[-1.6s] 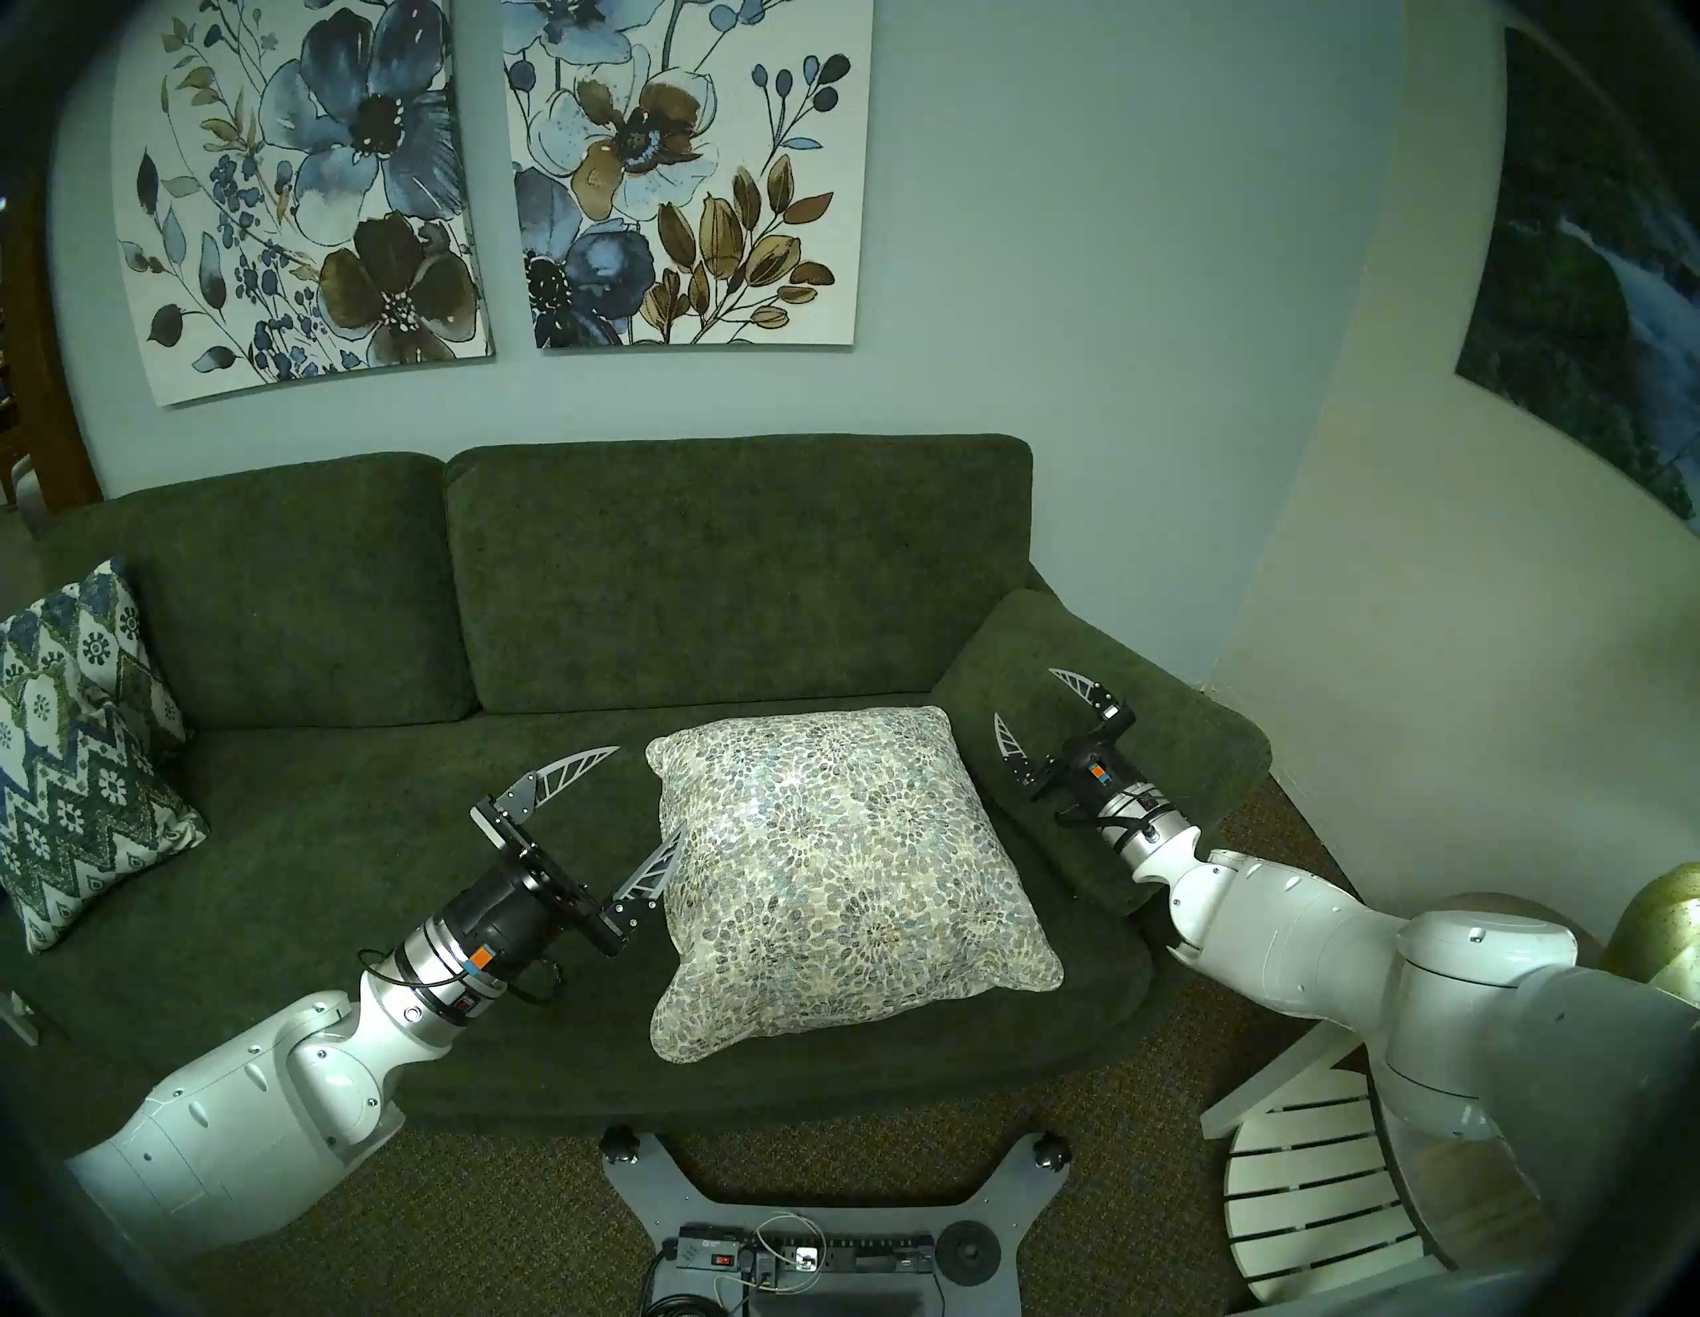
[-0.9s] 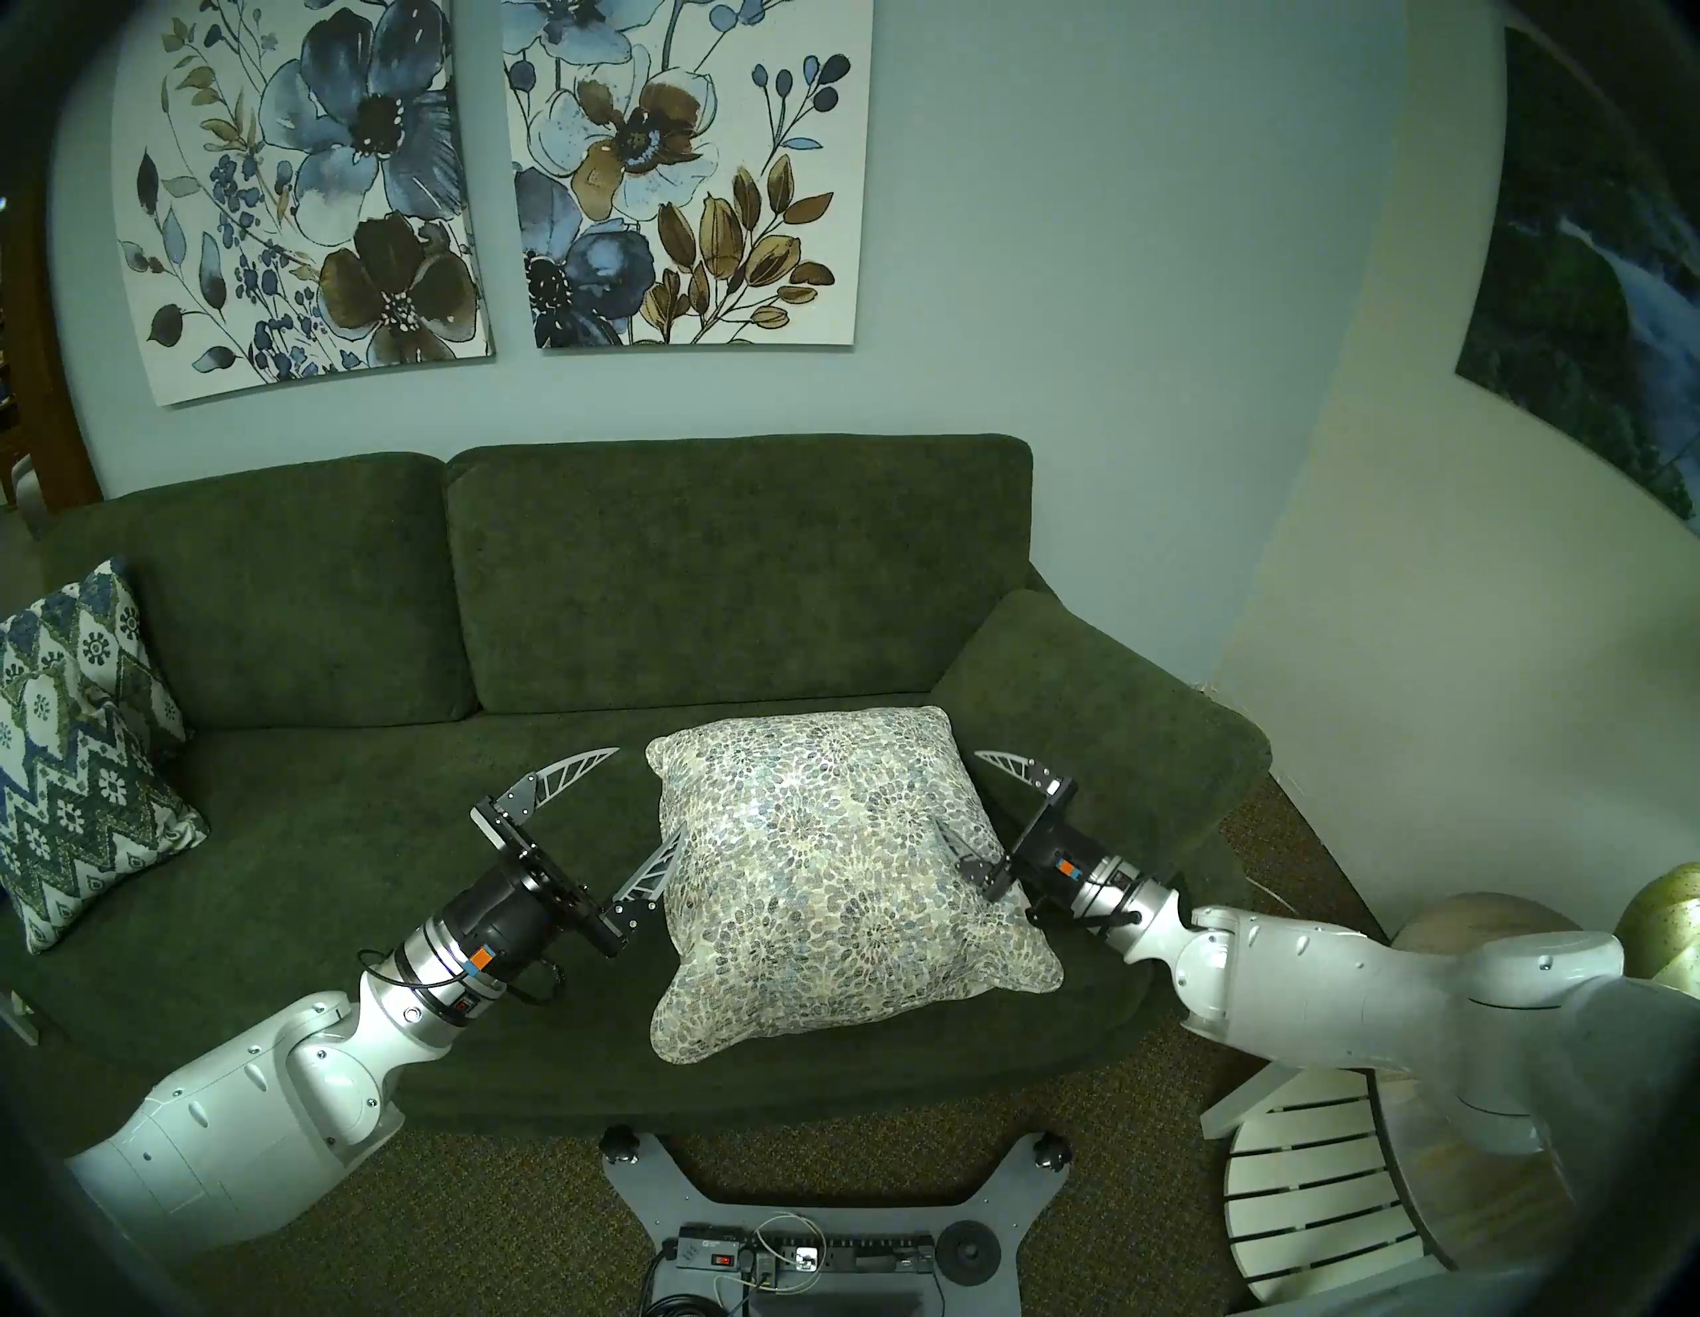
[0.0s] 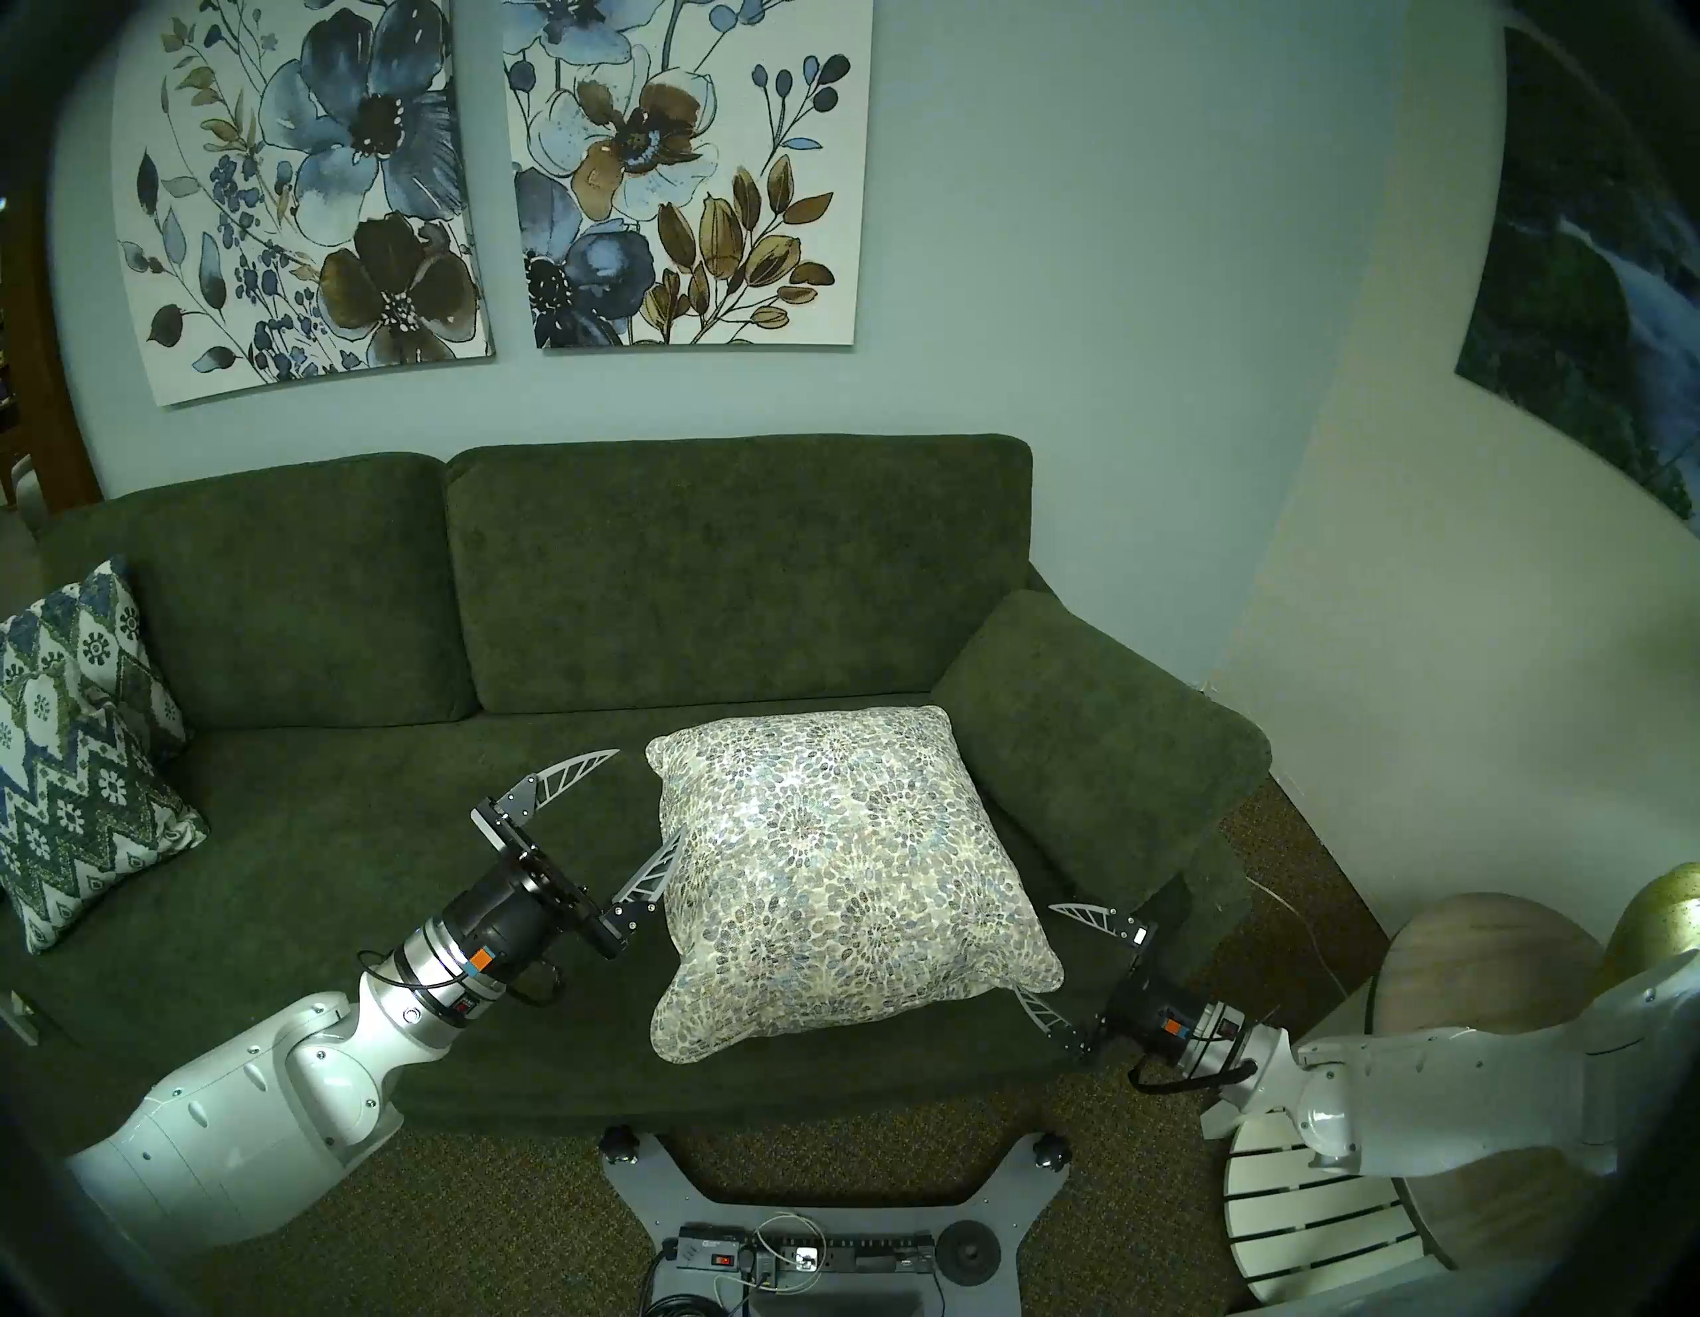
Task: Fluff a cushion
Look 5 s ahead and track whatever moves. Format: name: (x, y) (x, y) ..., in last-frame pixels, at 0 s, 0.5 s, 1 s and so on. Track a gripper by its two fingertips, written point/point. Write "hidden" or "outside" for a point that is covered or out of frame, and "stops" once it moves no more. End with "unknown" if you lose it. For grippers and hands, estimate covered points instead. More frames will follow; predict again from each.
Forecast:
robot's left gripper: (572, 785)/(641, 856) (571, 784)/(642, 857) (571, 784)/(642, 856) (571, 783)/(642, 856) (571, 783)/(642, 856) (571, 783)/(642, 856) (595, 796)/(663, 874) (644, 944)/(699, 1022) (664, 986)/(717, 1056) (658, 970)/(712, 1030) (651, 937)/(710, 988)
robot's right gripper: (1087, 930)/(1051, 1000) (1097, 927)/(1055, 999) (1069, 942)/(1036, 1008) (1050, 932)/(1016, 994) (1065, 907)/(1029, 966) (1030, 934)/(1028, 939) (1025, 932)/(1022, 936) stops

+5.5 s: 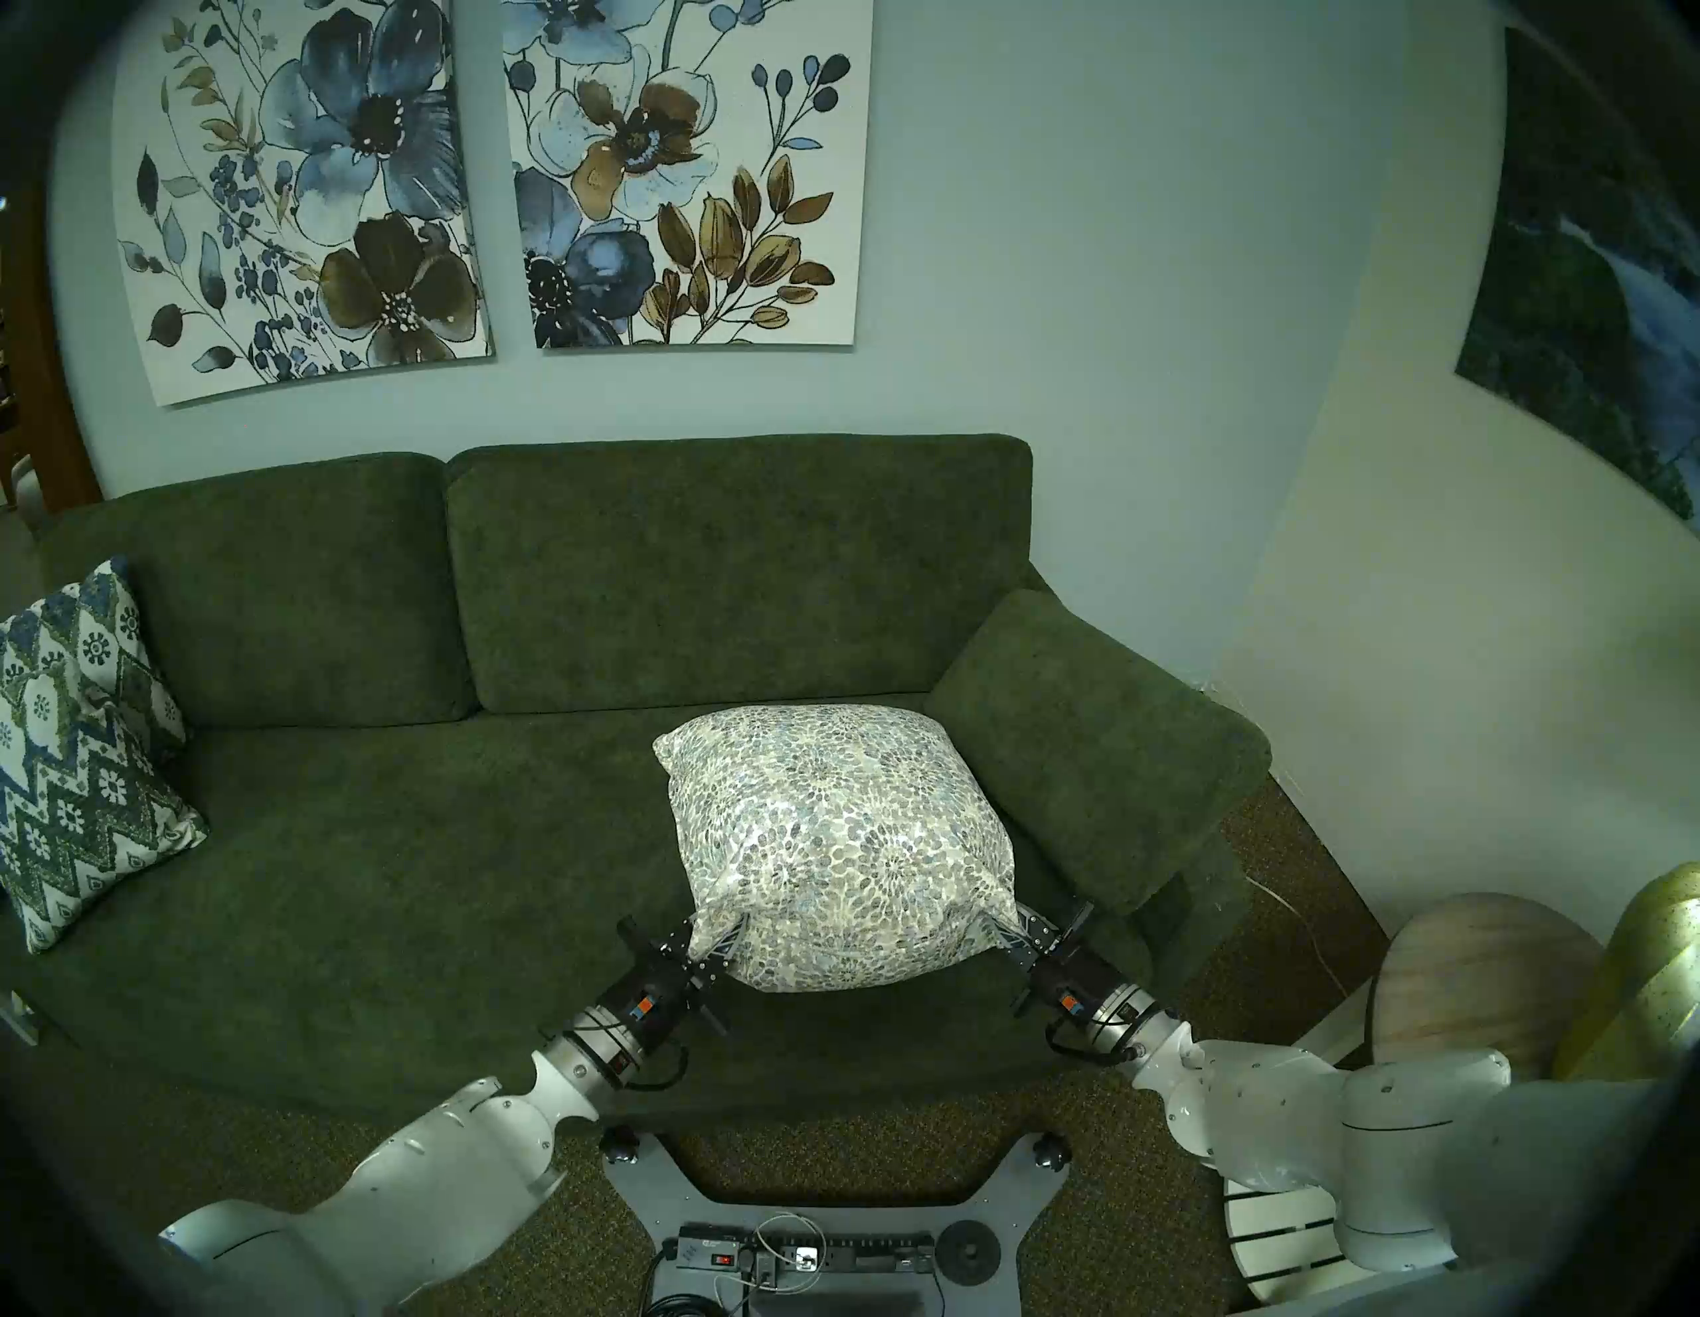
cream floral cushion: (834, 847) (847, 812) (842, 804) (824, 759) (805, 662) (797, 618) (795, 721) (793, 820) (799, 824) (805, 720) (787, 621)
robot's left gripper: (705, 925)/(721, 941) (711, 856)/(724, 871) (705, 854)/(717, 871) (700, 769)/(713, 787) (669, 620)/(685, 638) (633, 521)/(650, 538) (671, 743)/(680, 758) (717, 916)/(723, 930) (727, 913)/(734, 927) (703, 716)/(713, 729) (665, 570)/(677, 584)
robot's right gripper: (1017, 925)/(1015, 929) (1019, 922)/(1016, 925) (1016, 905)/(1013, 909) (1032, 796)/(1028, 800) (1015, 680)/(1012, 682) (978, 576)/(975, 579) (953, 702)/(951, 705) (934, 857)/(932, 860) (941, 865)/(939, 868) (957, 724)/(954, 726) (960, 624)/(957, 626)

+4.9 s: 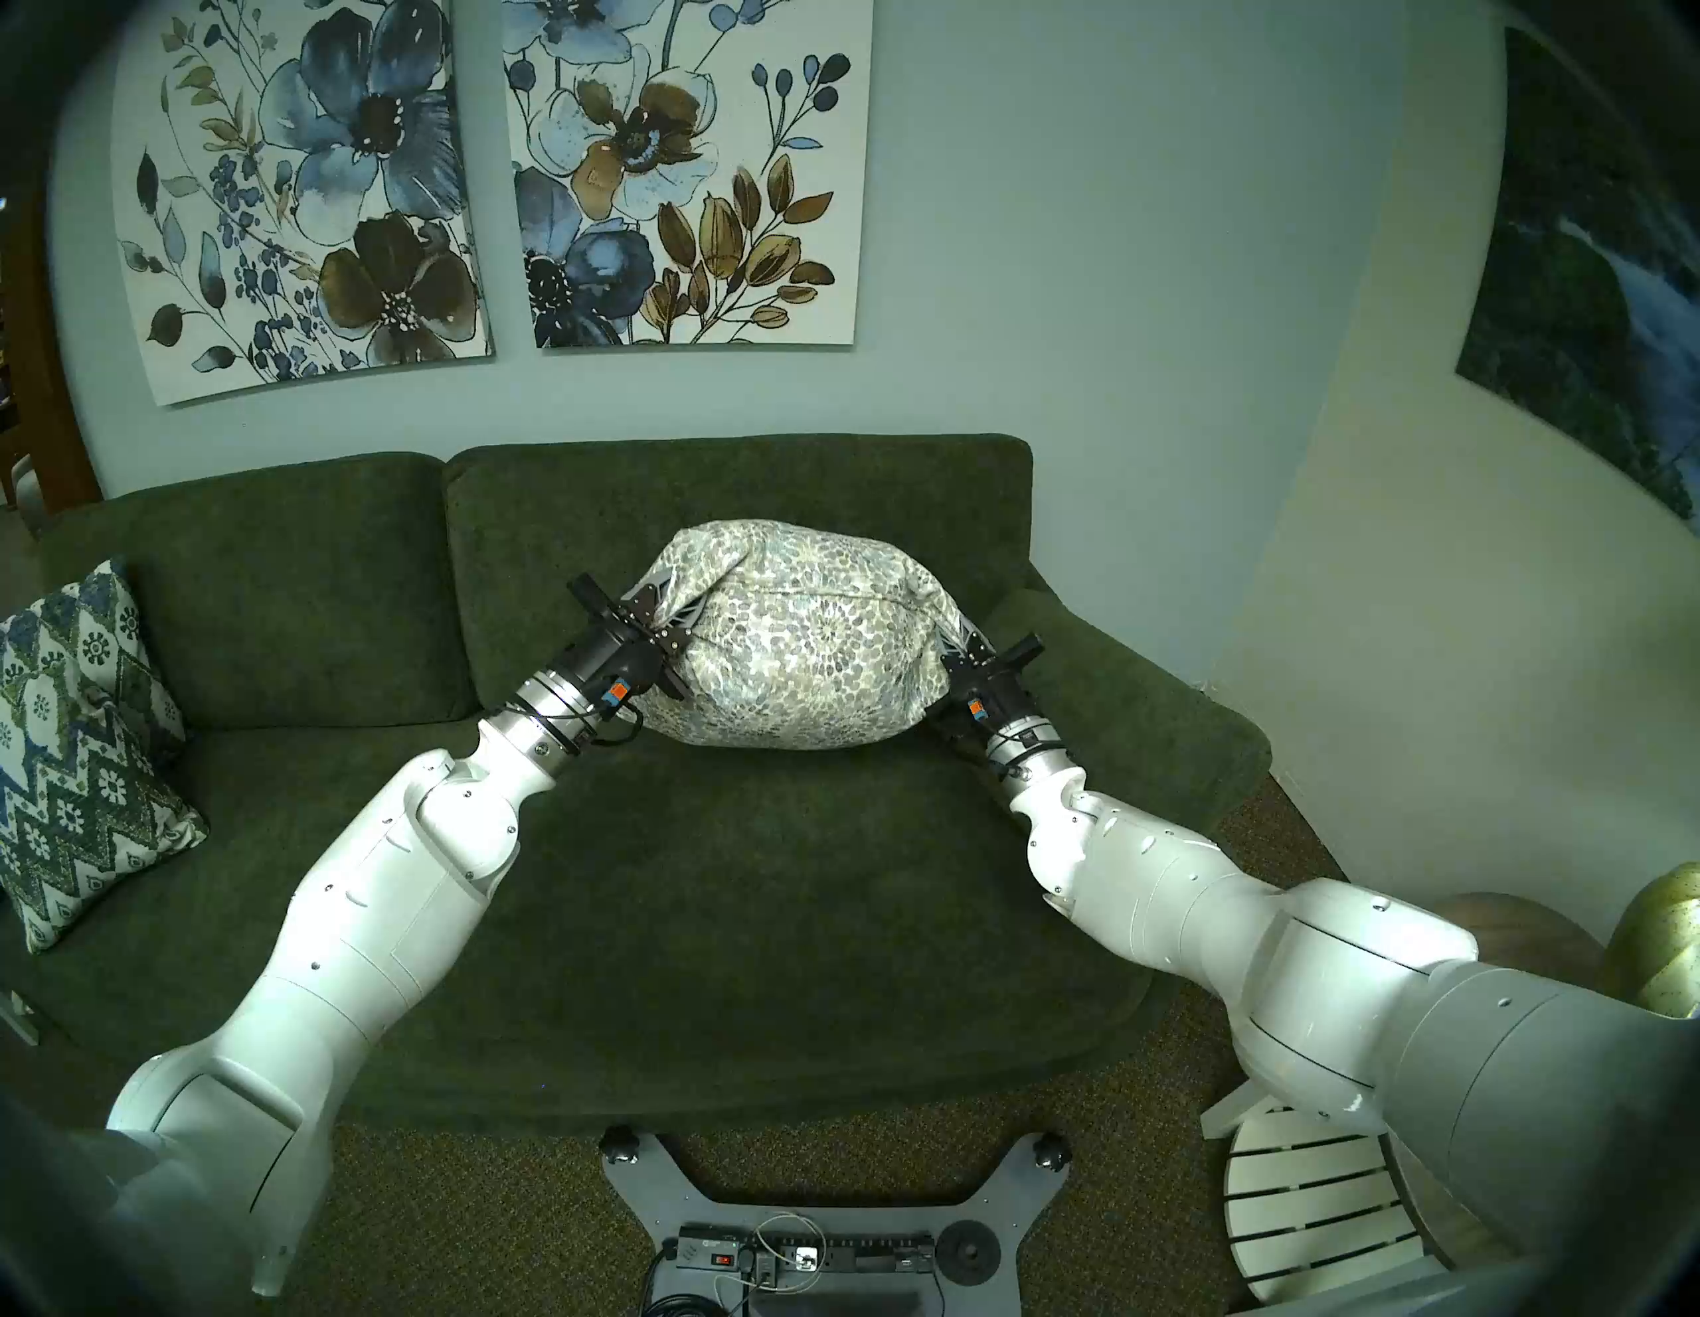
cream floral cushion: (794, 637) (758, 556) (732, 587) (755, 799) (741, 872) (754, 821) (758, 745) (746, 630) (709, 546) (700, 624) (721, 797)
robot's left gripper: (668, 592)/(680, 606) (660, 492)/(674, 508) (669, 518)/(683, 535) (686, 799)/(694, 813) (680, 1006)/(686, 1021) (688, 938)/(695, 952) (681, 743)/(692, 756) (687, 596)/(701, 609) (681, 475)/(700, 490) (686, 563)/(702, 578) (699, 859)/(707, 873)
robot's right gripper: (961, 643)/(958, 645) (956, 564)/(953, 566) (934, 620)/(931, 622) (942, 814)/(941, 816) (935, 941)/(934, 944) (942, 900)/(940, 902) (949, 762)/(947, 764) (948, 653)/(945, 655) (934, 571)/(931, 572) (925, 667)/(923, 669) (949, 868)/(948, 870)

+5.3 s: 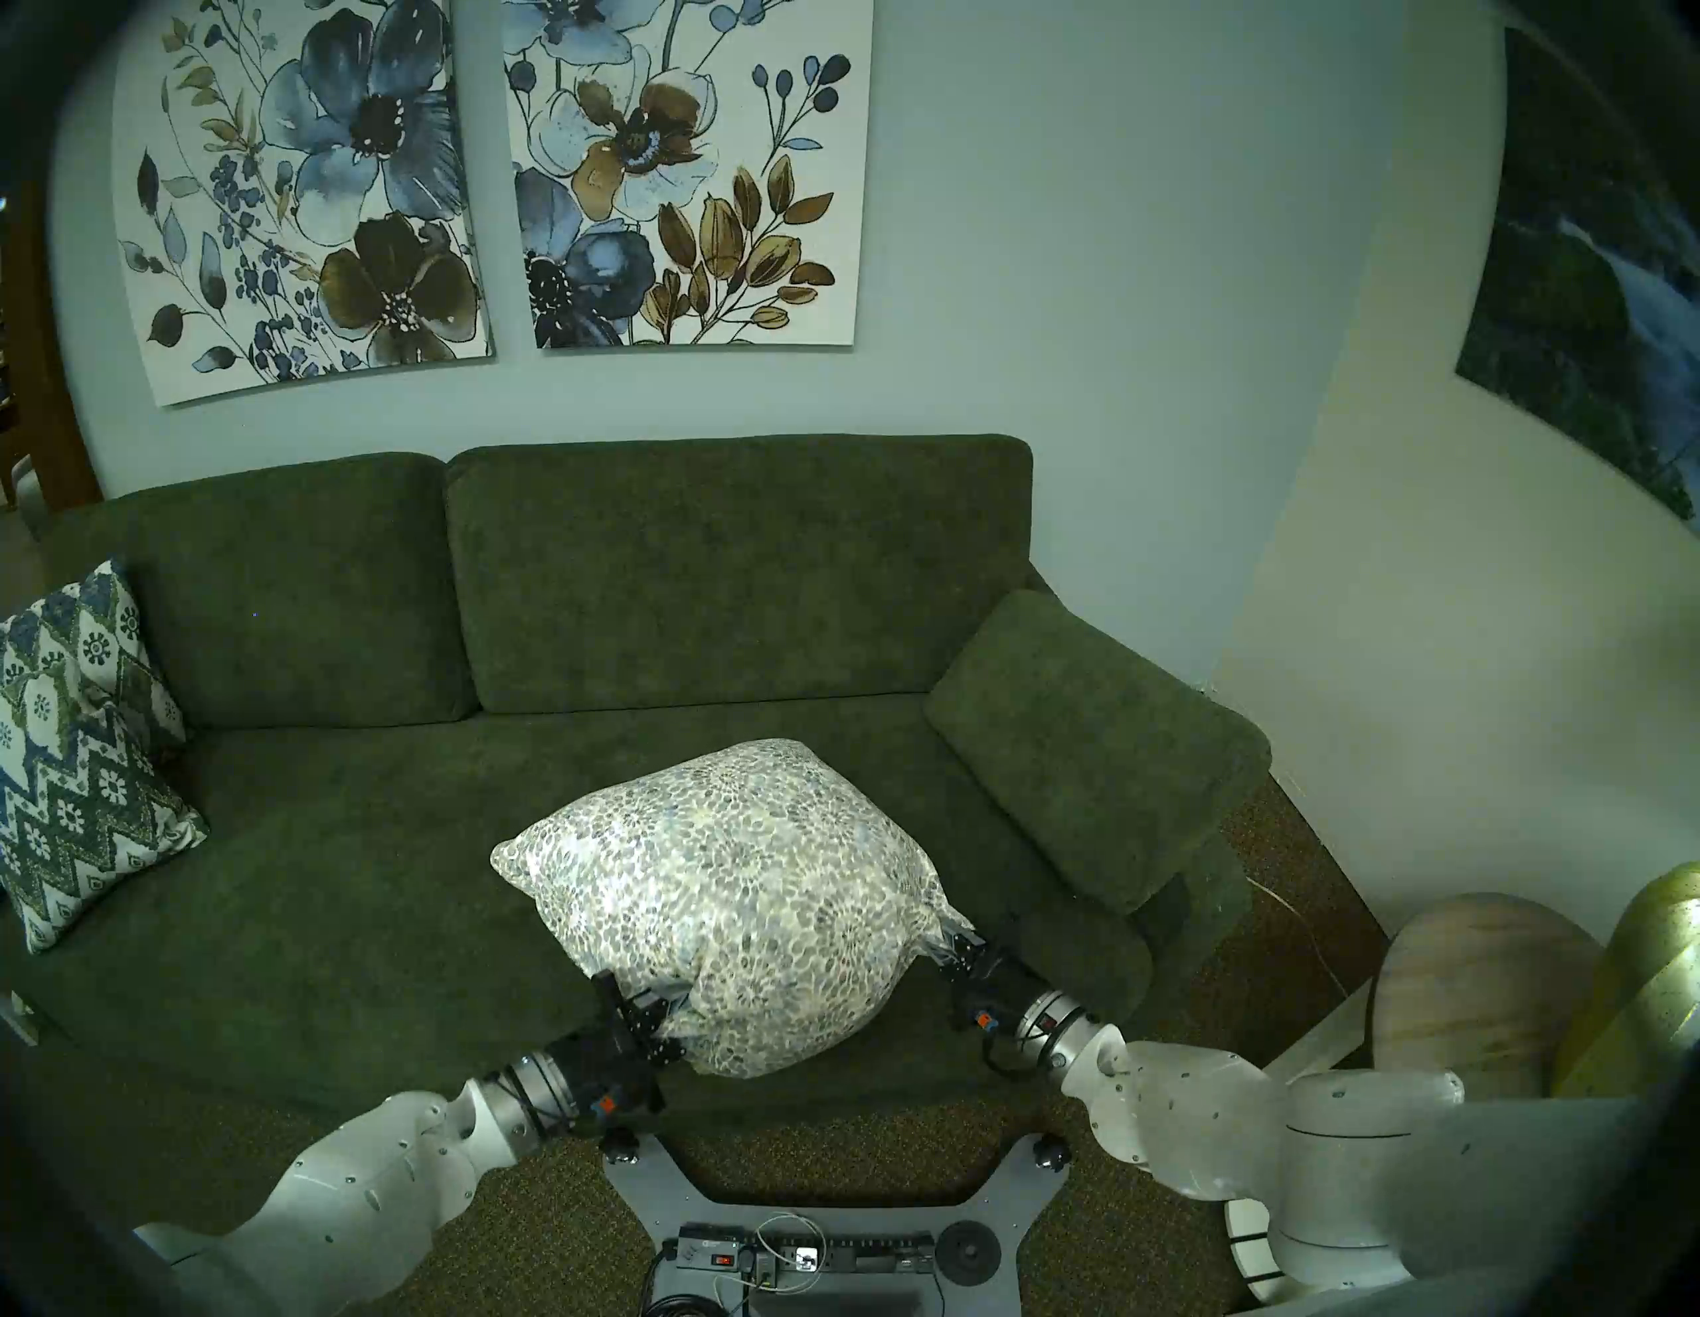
cream floral cushion: (733, 900) (730, 913) (736, 904) (743, 846) (754, 746) (806, 682) (848, 694) (837, 751) (822, 807) (821, 834) (821, 837)
robot's left gripper: (679, 994)/(685, 1008) (668, 1062)/(673, 1077) (661, 1050)/(667, 1065) (655, 907)/(662, 920) (639, 728)/(650, 740) (761, 636)/(771, 650) (850, 637)/(857, 651) (815, 724)/(819, 737) (800, 856)/(803, 870) (793, 900)/(796, 914) (781, 883)/(794, 923)
robot's right gripper: (948, 940)/(947, 942) (959, 989)/(958, 991) (958, 988)/(957, 990) (951, 893)/(950, 895) (947, 771)/(945, 773) (1001, 690)/(999, 692) (1045, 704)/(1043, 706) (1005, 755)/(1004, 757) (992, 821)/(991, 823) (990, 858)/(989, 860) (990, 865)/(989, 868)

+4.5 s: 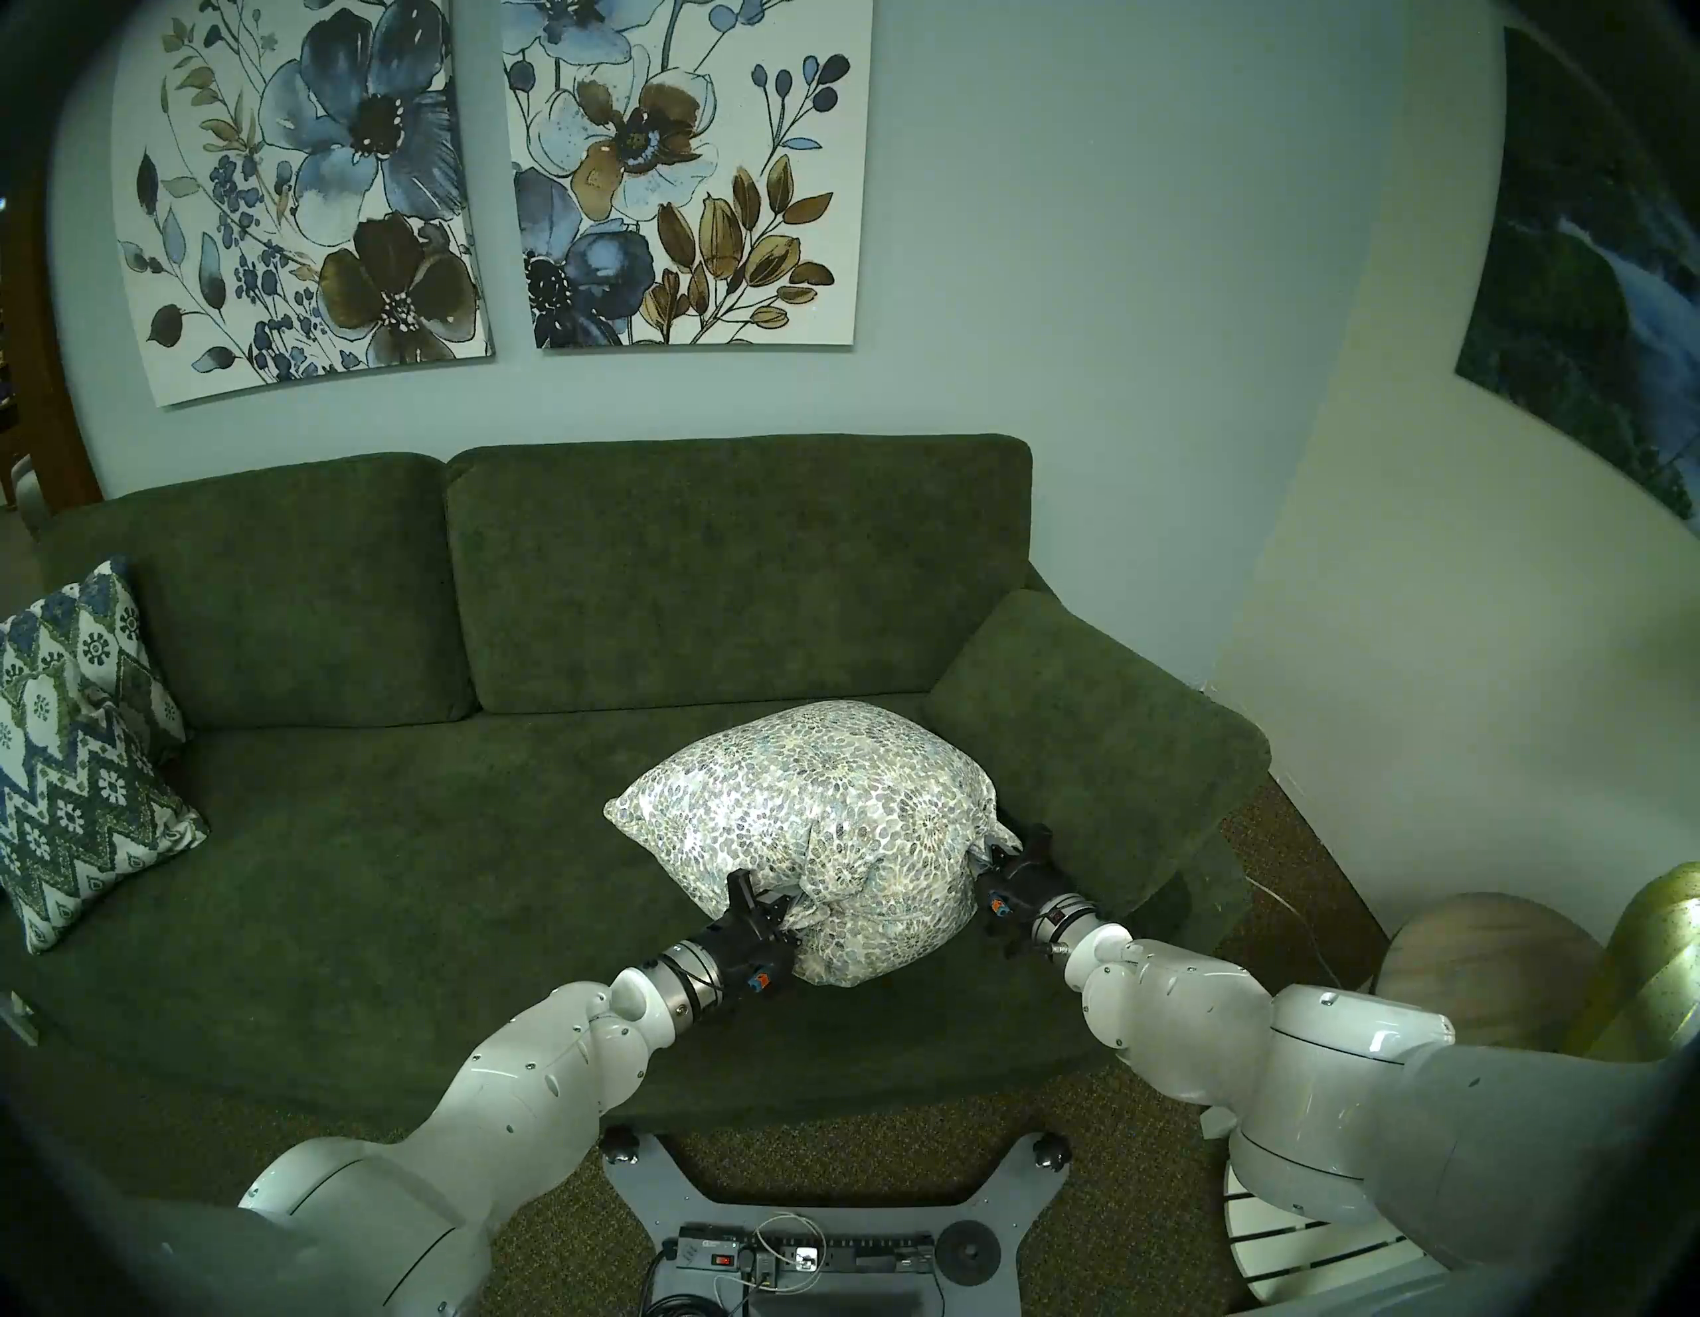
robot's left gripper: (793, 900)/(796, 914) (781, 883)/(794, 923) (773, 907)/(788, 949) (734, 945)/(755, 999) (712, 926)/(735, 982) (705, 911)/(730, 968) (697, 1006)/(721, 1069) (612, 1001)/(643, 1062) (592, 839)/(639, 892) (631, 682)/(692, 735) (730, 752)/(781, 807)
robot's right gripper: (990, 858)/(989, 860) (990, 865)/(989, 868) (1014, 865)/(992, 916) (1061, 892)/(1037, 947) (1105, 873)/(1075, 929) (1110, 799)/(1071, 851) (1105, 750)/(1063, 800) (1078, 744)/(1036, 796) (1071, 756)/(1030, 810) (1072, 673)/(1023, 726) (915, 764)/(871, 824)

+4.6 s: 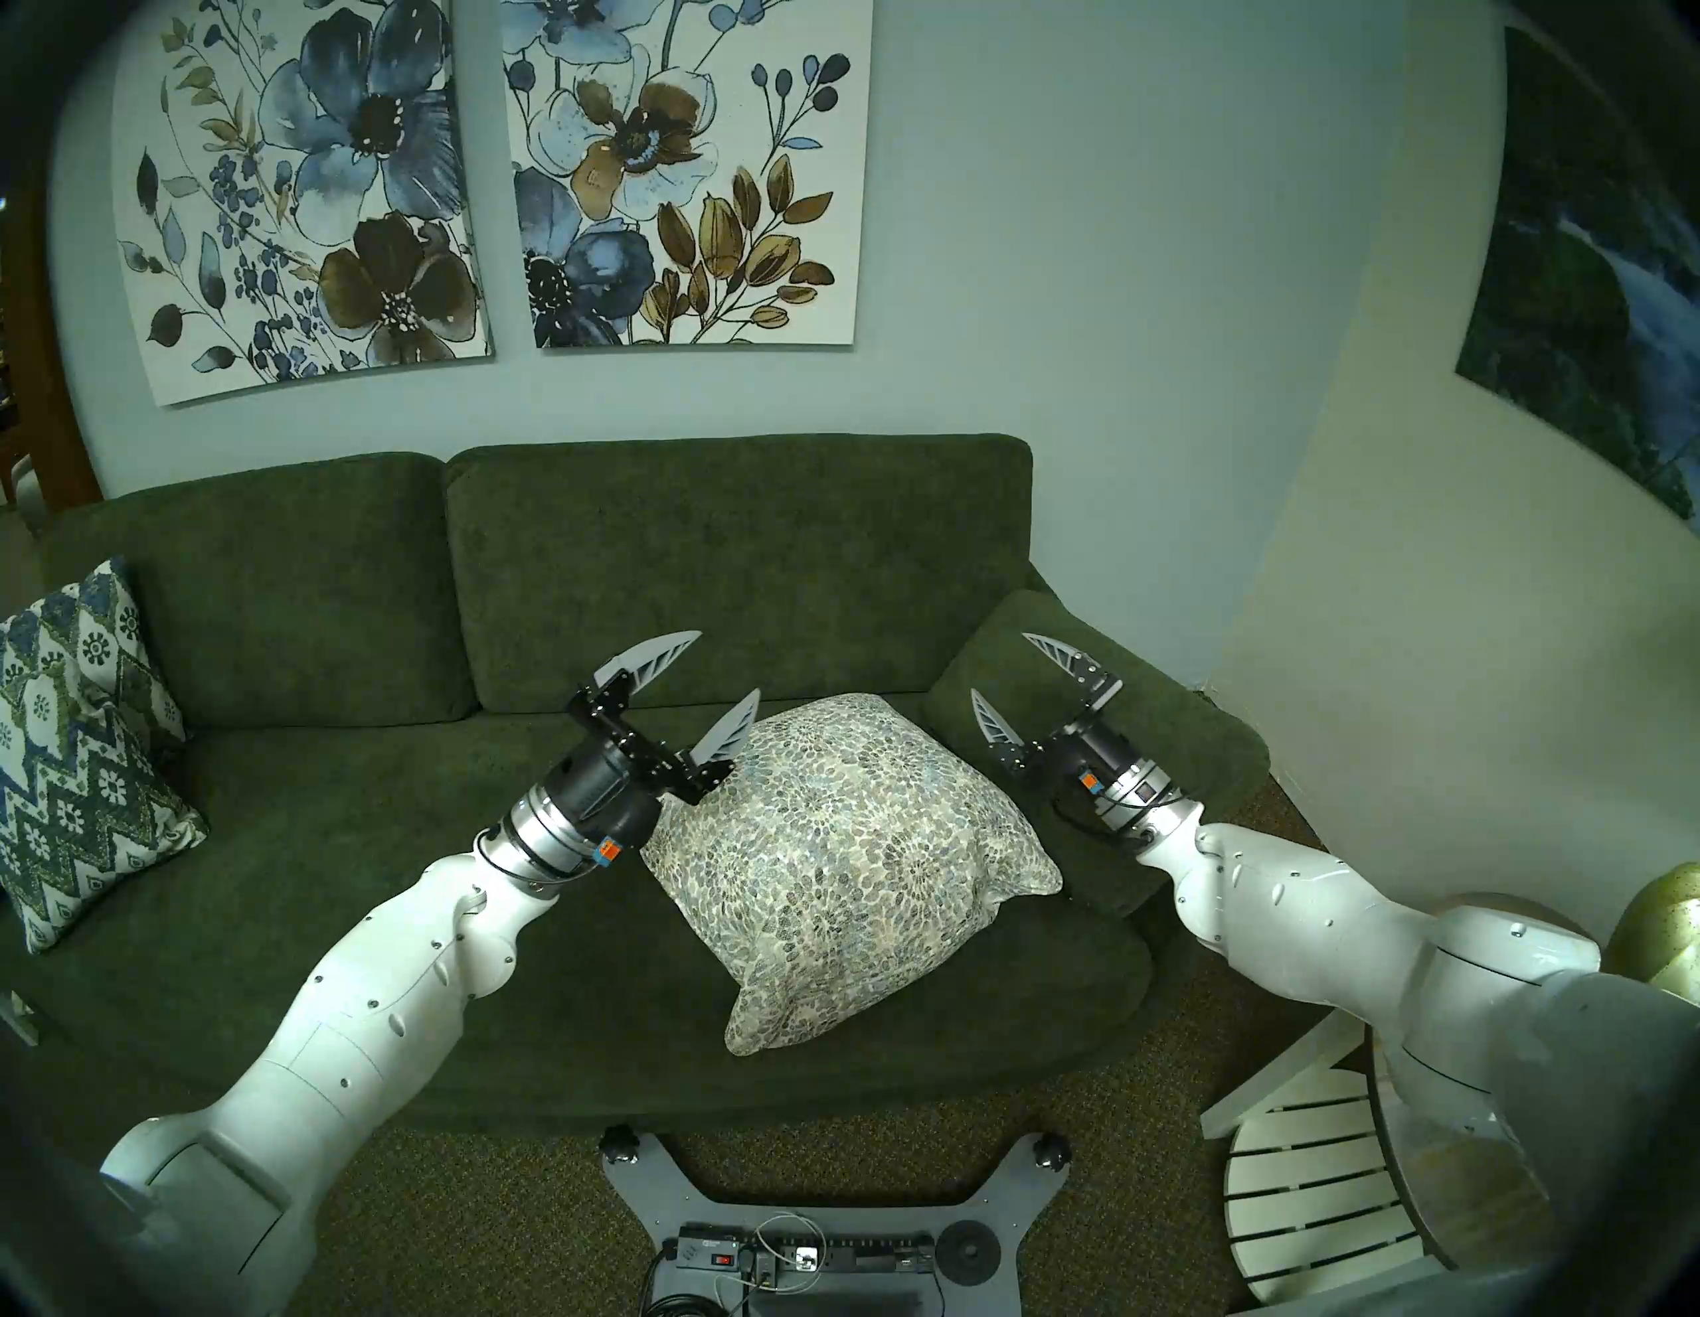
cream floral cushion: (823, 860) (823, 869) (822, 877) (821, 885) (822, 890) (823, 895) (823, 898) (831, 874) stops
robot's left gripper: (658, 667)/(721, 721) (728, 792)/(774, 846) (714, 862)/(746, 913) (724, 855)/(754, 906) (723, 867)/(755, 918) (731, 897)/(764, 947) (725, 921)/(761, 970) (704, 776)/(754, 822) (716, 640)/(776, 686) (706, 578)/(775, 627) (746, 737)/(802, 791)
robot's right gripper: (1049, 663)/(999, 716) (896, 804)/(854, 865) (889, 867)/(847, 927) (894, 883)/(853, 942) (897, 896)/(856, 954) (908, 926)/(865, 983) (909, 951)/(865, 1007) (918, 829)/(865, 877) (891, 735)/(834, 784) (922, 671)/(864, 721) (945, 752)/(900, 807)

